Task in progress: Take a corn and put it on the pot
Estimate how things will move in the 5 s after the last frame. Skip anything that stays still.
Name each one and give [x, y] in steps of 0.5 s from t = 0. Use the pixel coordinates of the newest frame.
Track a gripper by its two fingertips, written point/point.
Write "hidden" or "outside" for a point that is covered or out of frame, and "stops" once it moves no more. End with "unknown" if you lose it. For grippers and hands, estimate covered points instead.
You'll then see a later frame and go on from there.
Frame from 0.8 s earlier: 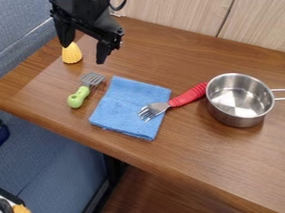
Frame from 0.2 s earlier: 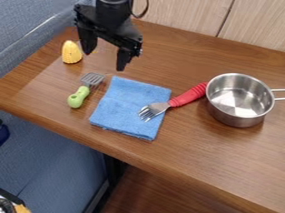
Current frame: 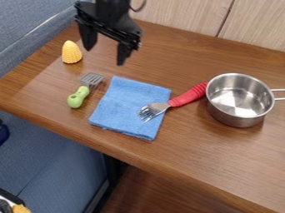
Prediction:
yellow toy corn: [72, 52] [72, 52] [72, 52] [70, 52] [69, 52] [90, 41] [125, 24] [195, 60] [237, 87] [246, 93] [240, 93]
black robot gripper: [88, 49]/[120, 64] [57, 43]/[88, 52] [48, 50]/[77, 55] [51, 53]/[77, 58] [55, 56]/[77, 60] [77, 47]/[100, 51] [111, 28]/[136, 36] [181, 61]/[206, 75] [221, 87]/[246, 104] [230, 93]/[254, 110] [224, 93]/[248, 110]

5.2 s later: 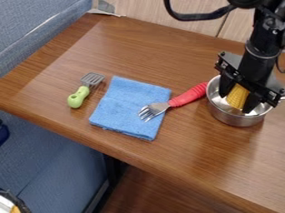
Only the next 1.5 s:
yellow toy corn: [238, 96] [237, 101] [236, 104] [236, 104]
black robot gripper: [222, 96]/[246, 113] [219, 99]/[247, 116] [215, 91]/[247, 110] [213, 74]/[246, 93]

